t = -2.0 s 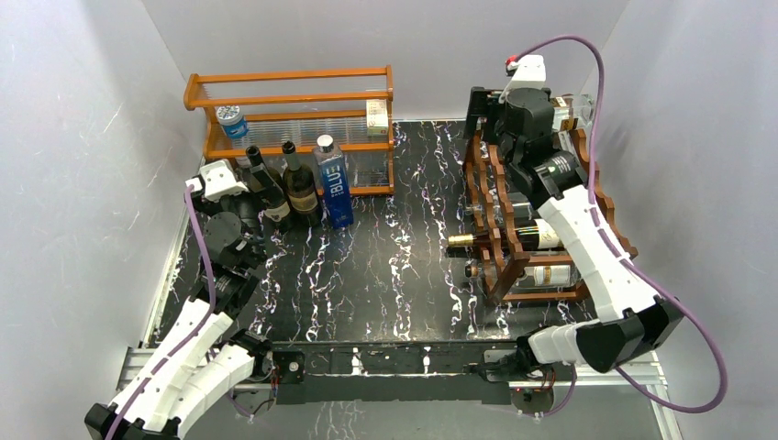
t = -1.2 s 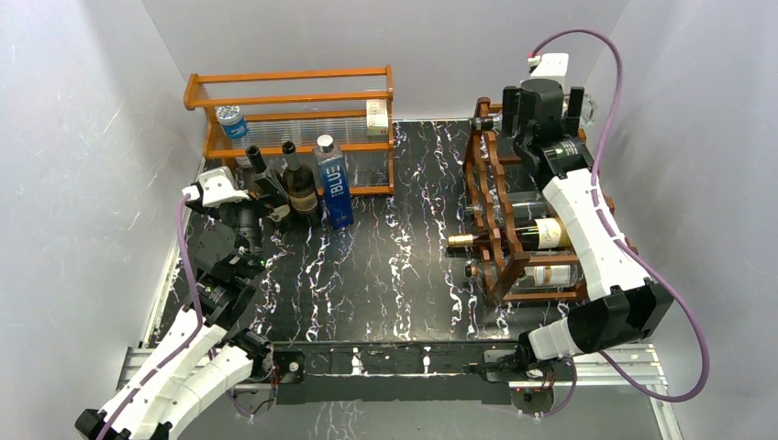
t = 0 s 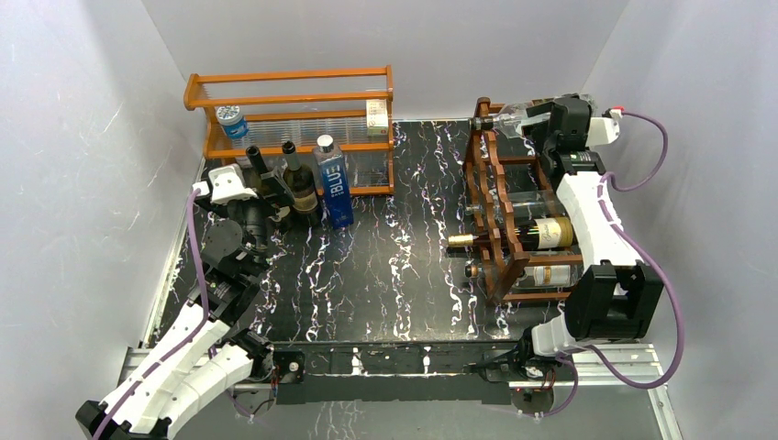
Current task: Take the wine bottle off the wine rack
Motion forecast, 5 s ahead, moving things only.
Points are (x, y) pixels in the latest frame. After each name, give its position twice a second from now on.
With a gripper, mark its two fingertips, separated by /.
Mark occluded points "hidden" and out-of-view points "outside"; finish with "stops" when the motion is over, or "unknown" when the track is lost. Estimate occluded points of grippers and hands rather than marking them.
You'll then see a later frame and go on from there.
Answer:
clear glass bottle: (541, 115) (541, 115) (541, 115) (540, 117) (539, 118) (535, 118) (471, 134) (412, 166) (403, 175) (405, 184) (404, 197)
robot's left gripper: (233, 177)/(276, 166) (235, 177)/(279, 166) (236, 177)/(280, 166) (240, 177)/(283, 167) (244, 177)/(287, 168) (256, 176)/(299, 170) (306, 173)/(343, 177) (361, 222)/(382, 218) (382, 234)/(396, 231) (379, 233)/(393, 230) (387, 242)/(391, 241)
robot's right gripper: (535, 110)/(543, 144) (531, 104)/(536, 137) (533, 105)/(534, 132) (532, 106)/(532, 133) (534, 106)/(534, 132) (530, 107)/(529, 133) (448, 129)/(453, 153) (393, 162)/(405, 181) (397, 169)/(409, 188) (397, 178)/(409, 197) (395, 192)/(409, 210)

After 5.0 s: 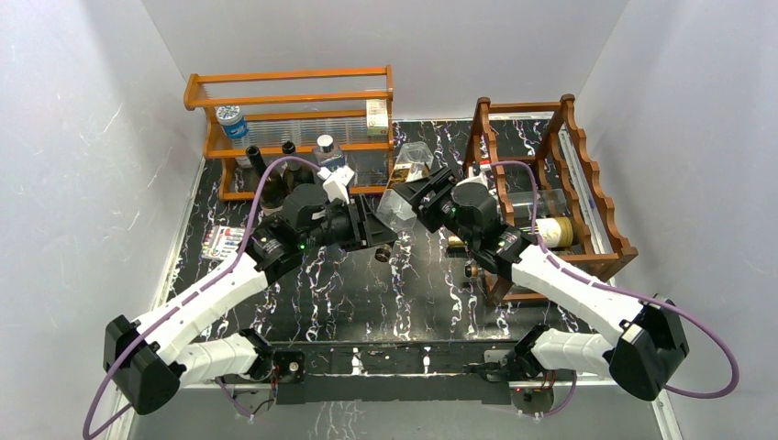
clear glass bottle: (405, 194) (401, 218) (395, 232) (387, 248) (379, 259) (374, 260) (373, 262) stops
robot's left gripper: (386, 237)/(396, 235) (382, 258)/(388, 257) (376, 271)/(382, 268) (362, 292)/(368, 289) (357, 290)/(363, 286) (359, 284)/(364, 278) (358, 285)/(364, 280) (356, 286)/(362, 281) (352, 288)/(358, 283) (354, 286)/(360, 280) (354, 282)/(360, 277)
robot's right gripper: (395, 186)/(408, 204) (393, 211)/(408, 229) (388, 224)/(402, 243) (388, 233)/(410, 251) (375, 234)/(403, 226) (387, 258)/(398, 222) (388, 283)/(383, 245) (380, 282)/(374, 245) (371, 285)/(366, 248) (371, 286)/(365, 251) (367, 278)/(362, 249)

